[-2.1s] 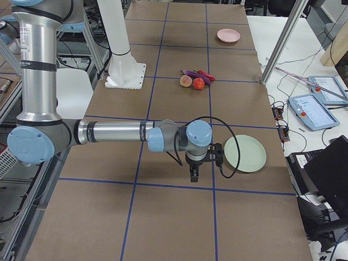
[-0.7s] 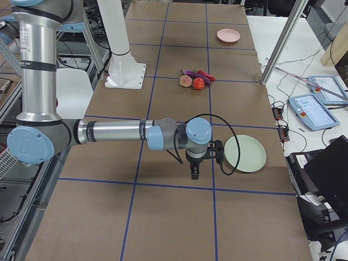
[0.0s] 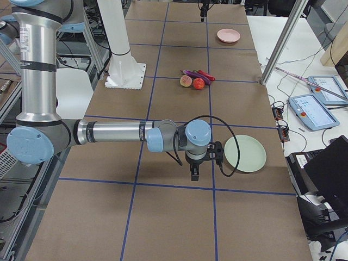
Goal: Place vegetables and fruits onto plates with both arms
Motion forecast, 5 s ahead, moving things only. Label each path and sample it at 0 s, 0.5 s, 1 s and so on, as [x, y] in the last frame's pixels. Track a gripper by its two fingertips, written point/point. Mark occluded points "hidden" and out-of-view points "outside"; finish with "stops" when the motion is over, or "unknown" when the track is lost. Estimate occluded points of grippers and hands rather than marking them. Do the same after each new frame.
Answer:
red chili pepper: [206, 75] [206, 75] [206, 75] [206, 75] [206, 75] [206, 75] [205, 74] [204, 73] [204, 74] [212, 67] [221, 54]
robot's left gripper: [206, 16]/[203, 21] [209, 36]/[208, 42] [215, 53]/[216, 59] [216, 62]/[217, 69] [215, 68]/[215, 75] [212, 71]/[213, 77] [211, 73]/[211, 78] [210, 74]/[210, 79] [210, 75]/[211, 78] [219, 68]/[220, 70] [231, 54]/[231, 56]
robot's right gripper: [193, 157]/[194, 176] [194, 155]/[196, 173] [194, 152]/[196, 170] [194, 150]/[196, 168] [197, 144]/[199, 162] [198, 143]/[199, 161] [198, 143]/[199, 161] [198, 143]/[199, 161] [198, 142]/[200, 160] [202, 135]/[204, 153] [212, 114]/[214, 130]

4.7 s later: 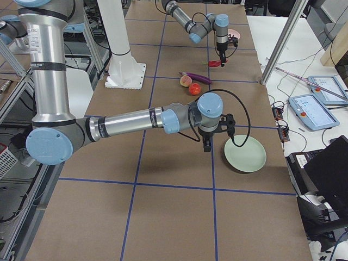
red chili pepper: [216, 63] [223, 49] [231, 34] [235, 25] [235, 23] [235, 21] [235, 20] [235, 22] [232, 26] [230, 30] [229, 31]
red pomegranate: [195, 89] [195, 89] [195, 89] [195, 89] [195, 89] [195, 89] [195, 89] [196, 88] [201, 84] [206, 80] [218, 80]
robot's left gripper: [224, 64]/[224, 65] [235, 47]/[236, 49] [242, 30]/[243, 32] [242, 24]/[242, 27] [242, 22]/[242, 24] [242, 21]/[242, 23] [242, 21]/[242, 23] [242, 21]/[242, 23] [240, 24]/[240, 26] [236, 29]/[236, 31] [235, 29]/[235, 32]
robot's right gripper: [206, 129]/[207, 147] [215, 102]/[216, 118] [213, 80]/[212, 93] [209, 72]/[208, 84] [205, 76]/[205, 86] [200, 80]/[200, 90] [198, 84]/[198, 93] [197, 84]/[196, 93] [198, 84]/[197, 91] [207, 77]/[206, 85] [216, 71]/[215, 80]

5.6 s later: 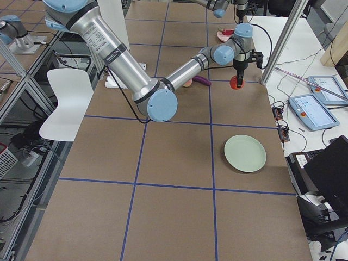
purple eggplant: [197, 78] [197, 78] [197, 78] [197, 78] [197, 78] [197, 78] [197, 79] [198, 79] [204, 73] [216, 59] [228, 45]
red pomegranate: [237, 83] [248, 102] [254, 121] [253, 134] [248, 138] [243, 143] [241, 145] stops
robot's left gripper: [240, 23]/[240, 31] [233, 35]/[235, 42] [218, 56]/[219, 63] [208, 67]/[208, 74] [206, 70]/[206, 78] [204, 72]/[204, 80] [203, 75]/[203, 82] [203, 77]/[202, 82] [209, 72]/[210, 75] [222, 59]/[222, 62] [234, 43]/[234, 46]
robot's right gripper: [238, 77]/[238, 87] [253, 96]/[254, 106] [257, 116]/[260, 127] [254, 130]/[257, 141] [248, 136]/[251, 147] [244, 139]/[247, 149] [242, 139]/[245, 151] [245, 132]/[249, 146] [248, 112]/[251, 125] [239, 92]/[239, 105] [219, 79]/[217, 90]

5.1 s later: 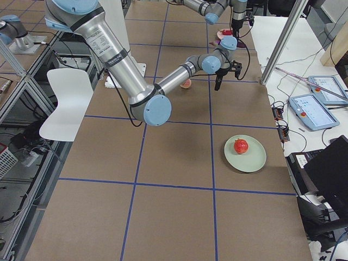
purple eggplant: [230, 44] [236, 31] [239, 24] [240, 22] [240, 22] [240, 22] [240, 22] [236, 26] [233, 30] [231, 33] [231, 33]
yellow-pink peach: [185, 83] [186, 82] [186, 82] [186, 82] [187, 81] [187, 81] [188, 81] [198, 71] [208, 67] [218, 64] [231, 91]
robot's left gripper: [235, 41]/[236, 44] [242, 27]/[243, 30] [245, 20]/[245, 24] [245, 20]/[245, 23] [245, 20]/[245, 23] [245, 20]/[245, 23] [244, 20]/[244, 24] [241, 24]/[241, 28] [236, 29]/[236, 32] [239, 23]/[236, 32] [240, 22]/[238, 30]
robot's right gripper: [218, 79]/[215, 89] [206, 75]/[203, 85] [197, 73]/[194, 82] [193, 74]/[189, 83] [191, 76]/[187, 84] [187, 79]/[184, 86] [188, 78]/[185, 85] [198, 68]/[195, 76] [208, 64]/[204, 72] [217, 61]/[213, 70] [233, 71]/[231, 81]

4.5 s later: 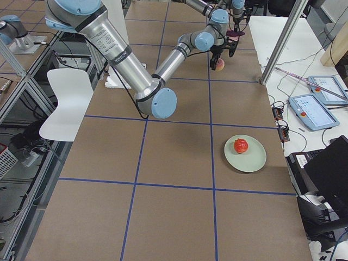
yellow-pink peach: [218, 64] [231, 91] [245, 118] [258, 145] [256, 152] [254, 157] [253, 158] stops
robot's left gripper: [239, 23]/[236, 32] [240, 22]/[238, 30] [237, 22]/[236, 30] [229, 18]/[228, 25] [210, 10]/[208, 16] [204, 1]/[200, 7] outside/[198, 4] outside/[198, 4] outside/[199, 4] outside/[199, 1] outside
robot's right gripper: [217, 61]/[213, 70] [233, 71]/[231, 81] [244, 104]/[248, 114] [254, 140]/[261, 152] [253, 153]/[260, 165] [248, 152]/[254, 163] [246, 151]/[252, 162] [251, 142]/[258, 155] [248, 120]/[254, 135] [230, 122]/[235, 139] [211, 139]/[214, 157]

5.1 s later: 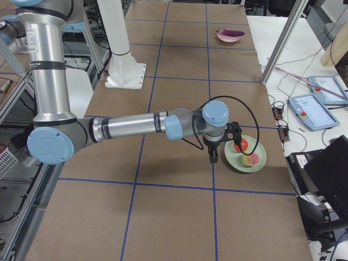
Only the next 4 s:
robot's right gripper: [210, 141]/[212, 159] [200, 149]/[202, 168] [202, 149]/[202, 168] [200, 149]/[198, 168] [197, 156]/[196, 175] [196, 156]/[195, 175] [196, 154]/[195, 173] stops

